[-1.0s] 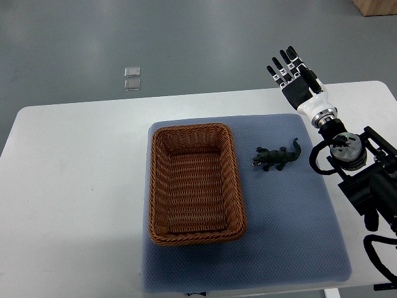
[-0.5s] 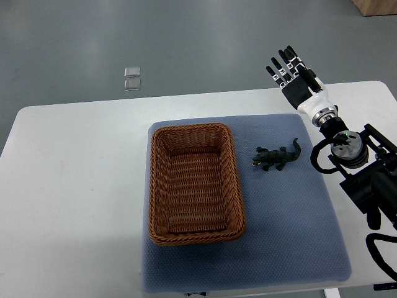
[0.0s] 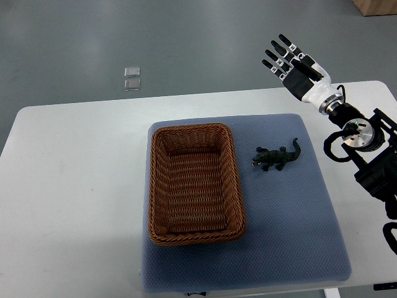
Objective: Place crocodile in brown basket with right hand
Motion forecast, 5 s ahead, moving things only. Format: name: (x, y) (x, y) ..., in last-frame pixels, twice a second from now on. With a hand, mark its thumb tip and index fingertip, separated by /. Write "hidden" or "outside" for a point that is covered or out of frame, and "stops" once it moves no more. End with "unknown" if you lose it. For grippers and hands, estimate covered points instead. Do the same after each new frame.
dark green toy crocodile: (277, 157) (277, 157) (277, 157) (277, 157) (276, 157) (276, 157) (276, 157) (275, 150) (279, 130) (274, 86) (200, 113)
right five-fingered robot hand: (294, 61)/(280, 35) (272, 90)/(256, 57) (295, 114)/(269, 85) (286, 144)/(257, 122) (287, 157)/(258, 135) (290, 166)/(263, 141) (289, 168)/(265, 146) (286, 160)/(267, 142) (293, 140)/(274, 122) (295, 95)/(269, 77) (219, 121)/(193, 104)

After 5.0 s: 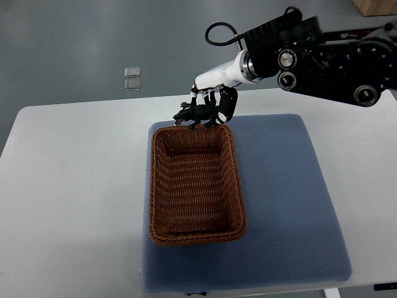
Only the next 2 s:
dark green toy crocodile: (199, 113) (184, 158) (188, 169) (190, 172) (190, 172)
right five-fingered robot hand: (219, 121)/(193, 104) (199, 166)/(176, 150) (203, 167)/(178, 150) (210, 130)/(182, 100) (254, 61)/(243, 30)

